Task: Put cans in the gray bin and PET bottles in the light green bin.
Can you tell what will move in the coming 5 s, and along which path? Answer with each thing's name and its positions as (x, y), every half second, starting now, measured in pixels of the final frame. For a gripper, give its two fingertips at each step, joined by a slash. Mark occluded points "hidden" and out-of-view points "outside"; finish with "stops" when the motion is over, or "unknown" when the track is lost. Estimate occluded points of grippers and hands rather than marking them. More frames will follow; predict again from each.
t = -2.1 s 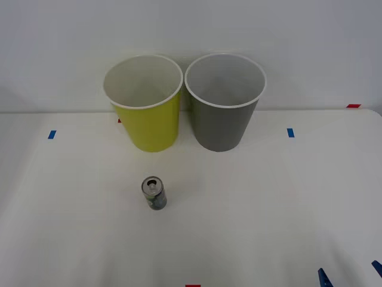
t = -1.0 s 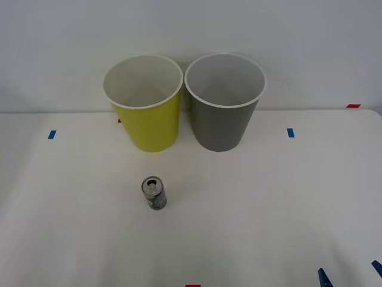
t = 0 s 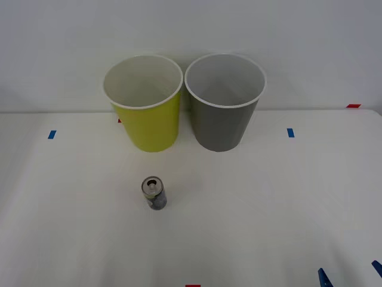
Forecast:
robot's left gripper: outside outside outside outside outside/(12, 278) (92, 265)/(53, 239) (132, 243)/(101, 215) (149, 226)/(121, 198) (159, 217)/(132, 191) (165, 210)/(138, 185) (173, 204)/(147, 179)

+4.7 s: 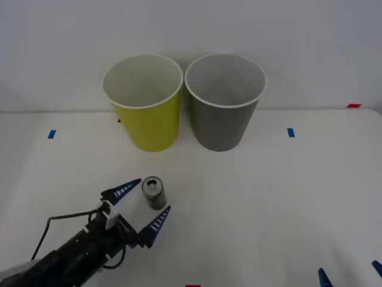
small dark drink can: (154, 193) (154, 193) (154, 193) (156, 194) (159, 193) (161, 190) (167, 180) (159, 152) (132, 110) (107, 69) (110, 44)
robot's left gripper: (168, 208)/(141, 183) (176, 202)/(149, 178) (181, 198)/(154, 174) (179, 194)/(157, 174) (170, 185)/(167, 183) (169, 183)/(168, 183) (180, 171)/(179, 170) (177, 152)/(176, 151) (143, 108)/(142, 107) (122, 53)/(121, 52) (125, 31)/(123, 29)

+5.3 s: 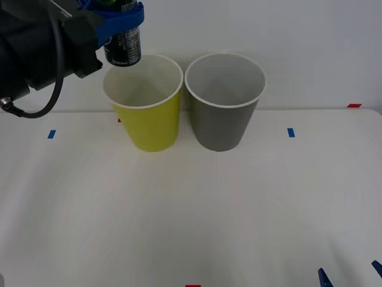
small dark drink can: (118, 25) (163, 4) (197, 0) (219, 2) (233, 13) (243, 24) (241, 53) (235, 91) hidden hidden hidden
robot's left gripper: (134, 2)/(132, 1) outside outside outside outside (254, 11)/(252, 10) (258, 15)/(257, 15) (267, 22)/(243, 12) (274, 24)/(233, 8) (269, 16)/(227, 1) (223, 14)/outside

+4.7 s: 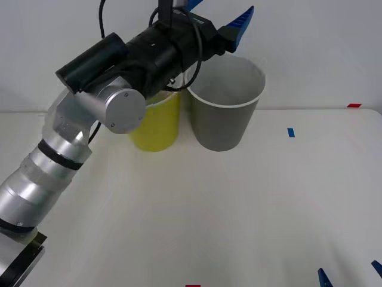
robot's left gripper: (249, 11)/outside (198, 23)/(156, 6) (133, 48)/(87, 31) (76, 72)/(25, 62) (58, 111)/(4, 104) (75, 170)/(21, 156) (97, 232)/(52, 218) (89, 263)/(40, 251) (80, 271)/(29, 261) stops

